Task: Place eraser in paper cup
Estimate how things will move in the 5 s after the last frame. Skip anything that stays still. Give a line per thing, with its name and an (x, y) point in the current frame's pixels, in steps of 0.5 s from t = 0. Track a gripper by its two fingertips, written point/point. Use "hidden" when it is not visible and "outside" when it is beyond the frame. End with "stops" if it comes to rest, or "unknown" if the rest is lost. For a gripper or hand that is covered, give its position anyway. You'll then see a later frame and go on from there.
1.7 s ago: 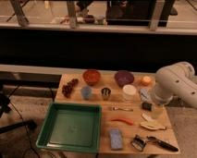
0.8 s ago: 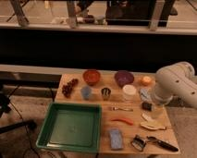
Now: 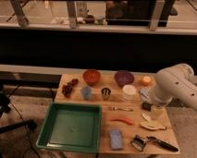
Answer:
robot's right gripper: (153, 118)/(148, 96) (152, 120)/(147, 98) (152, 126)/(146, 103) (151, 134)/(145, 111) (149, 141)/(142, 117) (145, 145)/(139, 121) (145, 145)/(140, 120) (146, 143)/(141, 118) (145, 135)/(140, 110) (145, 128)/(141, 105) (145, 122)/(141, 100)

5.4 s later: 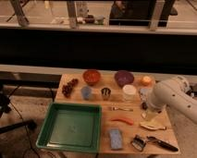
robot's right gripper: (147, 119)/(143, 96) (150, 115)/(148, 94) (153, 113)/(151, 92) (153, 110)/(151, 90) (155, 108)/(154, 88) (156, 108)/(155, 89) (156, 109)/(155, 90) (153, 106)/(153, 95) (153, 101)/(153, 98) (153, 97)/(153, 96) (149, 94)/(149, 93)

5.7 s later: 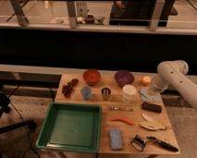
robot's right gripper: (148, 93)/(148, 92) (148, 93)/(148, 92) (148, 92)/(148, 91) (148, 96)/(148, 88) (148, 102)/(148, 85) (149, 103)/(150, 85) (151, 103)/(154, 86) (153, 104)/(158, 87) (152, 107)/(156, 89) (155, 108)/(159, 91) (159, 112)/(163, 94)

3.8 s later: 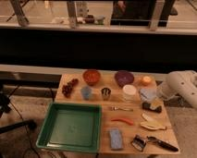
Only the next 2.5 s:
robot's right gripper: (152, 106)/(157, 89) (153, 107)/(158, 90) (157, 110)/(161, 92) (160, 114)/(163, 96) (159, 116)/(161, 98) (156, 116)/(156, 98)

